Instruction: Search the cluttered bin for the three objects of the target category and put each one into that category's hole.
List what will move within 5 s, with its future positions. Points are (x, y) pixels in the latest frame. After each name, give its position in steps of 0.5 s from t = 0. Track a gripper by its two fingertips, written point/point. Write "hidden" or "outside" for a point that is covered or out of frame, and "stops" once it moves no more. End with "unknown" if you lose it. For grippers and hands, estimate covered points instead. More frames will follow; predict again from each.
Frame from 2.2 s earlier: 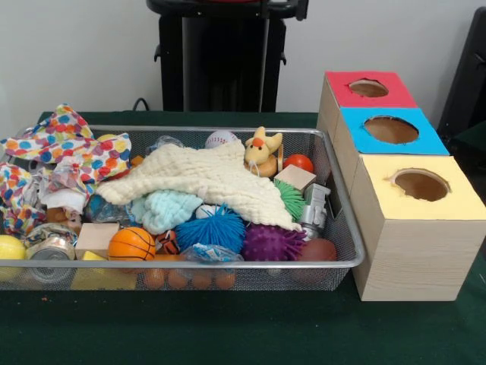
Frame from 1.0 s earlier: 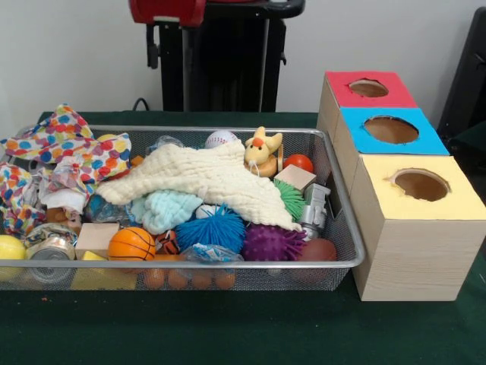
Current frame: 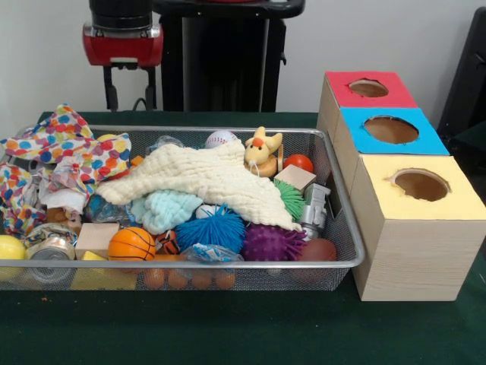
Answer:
crumpled polka-dot and white paper: (85, 170) (85, 170) (85, 171) (80, 176) (79, 175) (78, 183) (79, 185) (80, 188) (78, 193) (78, 193) (65, 196)
gripper: (141, 112)/(113, 113) (132, 128)/(103, 130) (116, 139)/(88, 140) (109, 162)/(82, 164) (113, 173)/(87, 175) (111, 174)/(83, 177) (114, 175)/(85, 178) (125, 181)/(96, 186) (125, 194)/(97, 198) (123, 197)/(95, 200) (109, 198)/(80, 200)

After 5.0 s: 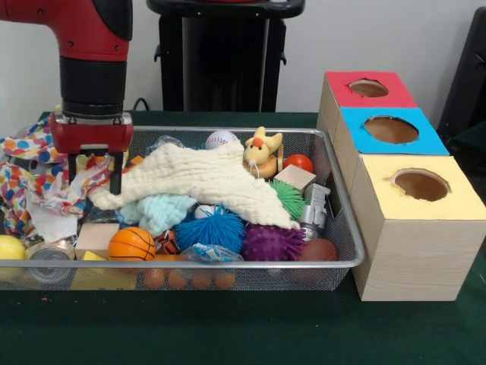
crumpled polka-dot and white paper: (65, 196) (42, 192) (38, 191) (42, 191) (58, 190) (108, 170) (155, 146) (191, 127) (220, 114) (248, 110) (277, 109)
cream cloth: (200, 179) (178, 179) (166, 176) (165, 176) (179, 179) (201, 179) (215, 178) (224, 174) (227, 169) (241, 166) (258, 164)
light blue cloth: (158, 210) (145, 208) (139, 207) (140, 207) (147, 207) (149, 205) stops
polka-dot paper: (43, 140) (18, 146) (9, 148) (13, 147) (28, 144) (49, 140) stops
gripper: (111, 198)/(82, 200) (79, 196)/(48, 197) (61, 197)/(37, 197) (51, 201)/(51, 201) (76, 189)/(76, 189) (130, 165)/(130, 165) (175, 140)/(175, 140) (211, 115)/(211, 115) (236, 105)/(236, 105) (274, 102)/(274, 102) (301, 98)/(301, 98)

